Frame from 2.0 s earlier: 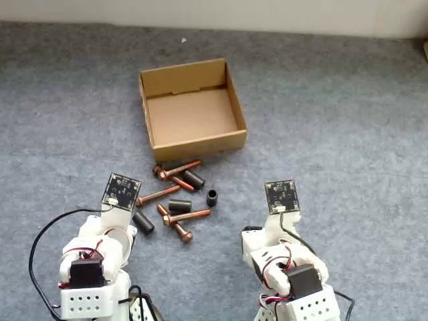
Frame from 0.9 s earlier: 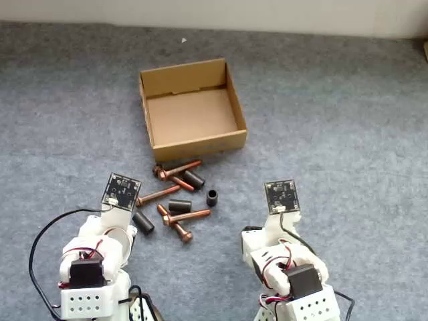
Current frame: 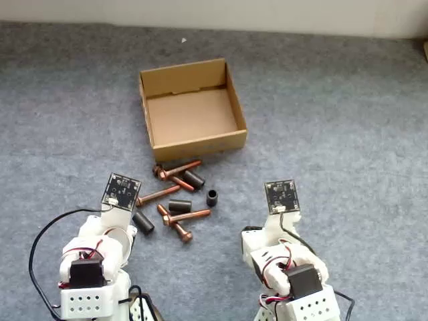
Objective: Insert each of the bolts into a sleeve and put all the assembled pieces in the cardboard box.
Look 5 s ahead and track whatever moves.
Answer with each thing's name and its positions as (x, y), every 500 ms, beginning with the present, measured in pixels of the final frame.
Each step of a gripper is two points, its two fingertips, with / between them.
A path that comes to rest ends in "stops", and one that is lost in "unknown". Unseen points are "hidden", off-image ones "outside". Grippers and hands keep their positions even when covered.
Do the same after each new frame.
black sleeve: (212, 197) (212, 197) (212, 197) (212, 197) hidden (219, 186) (220, 185) (220, 185) (223, 185) (229, 182) hidden
left gripper: (118, 229)/(123, 230) (118, 229)/(123, 230) (116, 225)/(122, 226) (110, 223)/(115, 224) (110, 223)/(115, 224) (110, 223)/(115, 224) (110, 223)/(115, 224) (110, 223)/(115, 224) (110, 223)/(115, 224) (111, 220)/(116, 221) (115, 205)/(122, 208)
right gripper: (250, 229)/(258, 227) (250, 226)/(256, 223) (246, 213)/(253, 208) (222, 200)/(231, 194) (213, 199)/(227, 191) (219, 187)/(235, 181) (222, 183)/(240, 179) (212, 186)/(230, 186) (216, 184)/(230, 185) (226, 180)/(240, 182) (244, 173)/(259, 176)

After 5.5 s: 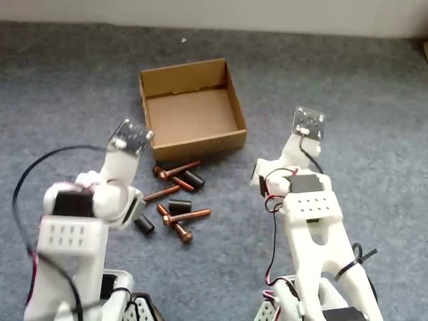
copper bolt: (180, 170) (180, 170) (180, 170) (165, 168) (140, 177) hidden hidden hidden (127, 185) stops
copper bolt: (173, 179) (173, 179) (173, 179) (170, 178) (168, 177) (168, 177) (168, 177) (168, 177) (170, 174) (165, 173) (151, 168)
copper bolt: (157, 195) (157, 195) (157, 195) (157, 196) (156, 196) (156, 196) (156, 196) (156, 196) (156, 196) (152, 197) (135, 200)
left gripper: (120, 190)/(128, 195) (138, 186)/(152, 196) (158, 171)/(167, 183) (154, 165)/(161, 174) (129, 169)/(140, 179) (123, 174)/(138, 183) (136, 177)/(153, 180) (148, 179)/(167, 178) (156, 173)/(173, 171) (158, 169)/(167, 168) (146, 163)/(155, 163)

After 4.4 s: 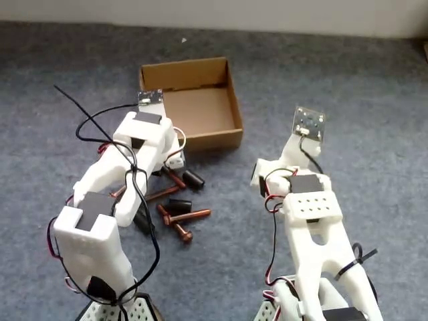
black sleeve: hidden hidden hidden (227, 181) (202, 185) (194, 186) (187, 188) (187, 188) (187, 188) (189, 186) (192, 187)
copper bolt: (169, 173) (153, 174) (143, 145) (130, 123) (130, 127) (159, 149) (182, 167) (182, 167) (183, 170) (186, 177) (192, 187)
copper bolt: (156, 196) (136, 200) (133, 202) (132, 203) (132, 203) hidden hidden hidden hidden hidden (132, 203)
left gripper: (160, 170)/(170, 169) (148, 167)/(157, 167) (138, 144)/(148, 145) (125, 126)/(137, 126) (126, 126)/(139, 126) (154, 146)/(168, 148) (176, 162)/(191, 165) (175, 163)/(190, 165) (177, 167)/(191, 170) (179, 172)/(196, 176) (167, 173)/(198, 182)
right gripper: (262, 166)/(277, 169) (262, 166)/(277, 169) (244, 176)/(259, 176) (218, 185)/(234, 180) (193, 189)/(209, 181) (187, 192)/(200, 183) (182, 195)/(193, 185) (182, 195)/(193, 185) (182, 195)/(193, 185) (184, 193)/(197, 182) (185, 192)/(200, 181)

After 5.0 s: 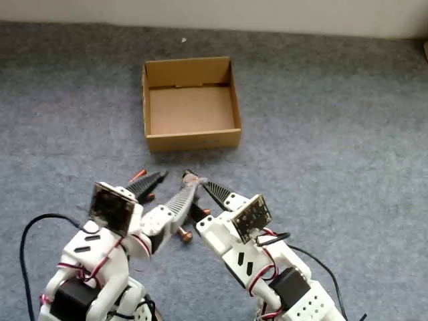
black sleeve: (192, 187) (202, 162) (212, 136) (205, 115) hidden hidden (216, 123) stops
black sleeve: (193, 179) (193, 179) (193, 179) (193, 179) (193, 179) (193, 179) (193, 179) hidden hidden hidden (253, 161)
copper bolt: (192, 187) (202, 162) (213, 138) (207, 115) hidden hidden (217, 124) (217, 124) (217, 124) hidden (217, 124)
left gripper: (167, 173)/(198, 182) (134, 181)/(165, 184) (100, 190)/(131, 186) (95, 189)/(125, 183) (94, 189)/(124, 183) (94, 189)/(124, 183) (94, 189)/(124, 183) (94, 189)/(124, 183) (94, 189)/(124, 183) (92, 187)/(123, 182) (96, 174)/(128, 173)
right gripper: (185, 192)/(200, 181) (193, 164)/(210, 156) (201, 136)/(220, 132) (195, 115)/(214, 111) (198, 105)/(218, 101) (203, 122)/(224, 117) (197, 170)/(215, 162) (184, 187)/(201, 176) (188, 184)/(199, 175) (193, 163)/(205, 156) (247, 162)/(261, 164)

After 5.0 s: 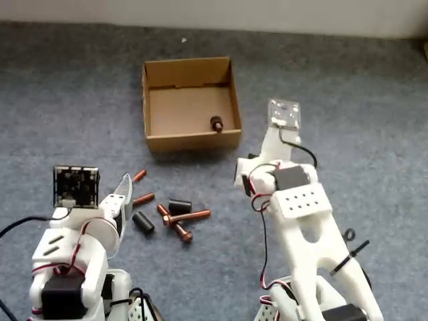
black sleeve: (253, 161) (258, 159) (262, 158) (267, 156) stops
black sleeve: (180, 206) hidden hidden hidden hidden (174, 195) stops
copper bolt: (187, 216) (187, 216) (187, 216) (187, 216) (173, 217) hidden (146, 183) stops
copper bolt: (175, 223) (175, 223) (175, 223) (175, 223) (161, 222) stops
left gripper: (96, 174)/(128, 173) (121, 186)/(147, 193) (146, 198)/(167, 213) (171, 210)/(186, 233) (167, 214)/(174, 221) (136, 182)/(146, 185) (126, 182)/(145, 179) (119, 177)/(137, 183) (115, 174)/(130, 186) (122, 174)/(131, 187) (127, 178)/(131, 189)
right gripper: (247, 162)/(261, 164) (251, 160)/(266, 163) (255, 158)/(270, 162) (259, 156)/(274, 160) stops

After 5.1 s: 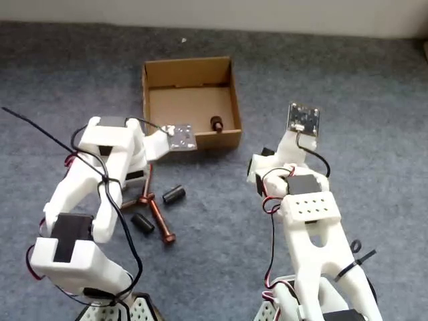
black sleeve: (267, 156) (267, 156) (267, 156) (267, 156) (267, 156) (267, 156) (267, 156) (265, 156) (253, 158) (237, 163) (220, 173)
black sleeve: (174, 195) (174, 195) (181, 191) (187, 187) (194, 183) (198, 179) (201, 176) (205, 176) stops
copper bolt: (147, 183) (149, 186) (158, 182) (167, 178) (176, 175) hidden hidden hidden hidden hidden (148, 136)
copper bolt: (161, 222) (165, 222) (170, 220) (175, 217) (180, 215) stops
left gripper: (128, 179)/(131, 189) (129, 195)/(132, 209) (141, 187)/(144, 202) (153, 179)/(156, 195) (165, 171)/(167, 189) (171, 171)/(174, 186) (177, 172)/(181, 184) (177, 169)/(182, 177) (157, 152)/(164, 159) (146, 149)/(156, 154) (143, 138)/(156, 141)
right gripper: (259, 156)/(274, 160) (259, 156)/(274, 160) (259, 156)/(274, 160) (259, 156)/(274, 160) (259, 156)/(274, 160) (259, 156)/(274, 160) (259, 156)/(274, 160) (257, 157)/(272, 161) (245, 160)/(261, 163) (229, 168)/(245, 168) (211, 180)/(227, 177)

